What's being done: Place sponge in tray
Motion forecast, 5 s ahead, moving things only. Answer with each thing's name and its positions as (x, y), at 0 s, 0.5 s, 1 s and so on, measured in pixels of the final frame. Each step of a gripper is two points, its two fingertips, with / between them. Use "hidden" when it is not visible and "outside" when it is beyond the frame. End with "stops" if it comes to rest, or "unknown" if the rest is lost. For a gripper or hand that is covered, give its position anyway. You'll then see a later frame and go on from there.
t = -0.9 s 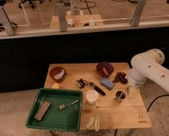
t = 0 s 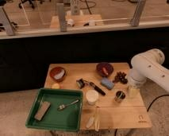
robot's right gripper: (130, 98)/(125, 79) (130, 98)/(125, 79) (130, 98)/(125, 79) (130, 98)/(125, 79) (130, 97)/(125, 78) (122, 90)/(120, 72) (118, 89)/(116, 73) (116, 88)/(114, 72) (115, 88)/(114, 74) (113, 89)/(113, 75) (109, 90)/(109, 76)

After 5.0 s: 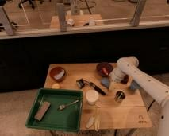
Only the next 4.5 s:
blue sponge: (107, 83) (107, 83) (107, 83) (107, 83) (100, 84) (92, 84) (84, 86) (77, 95) (70, 104) (64, 111)
robot's right gripper: (109, 90)/(109, 76) (110, 92)/(110, 78) (109, 91)/(109, 81) (108, 87)/(108, 84) (111, 82)/(111, 81) (105, 80)/(104, 79) (86, 85)/(85, 84) (71, 94)/(70, 93) (73, 107)/(62, 102) (76, 110)/(58, 103)

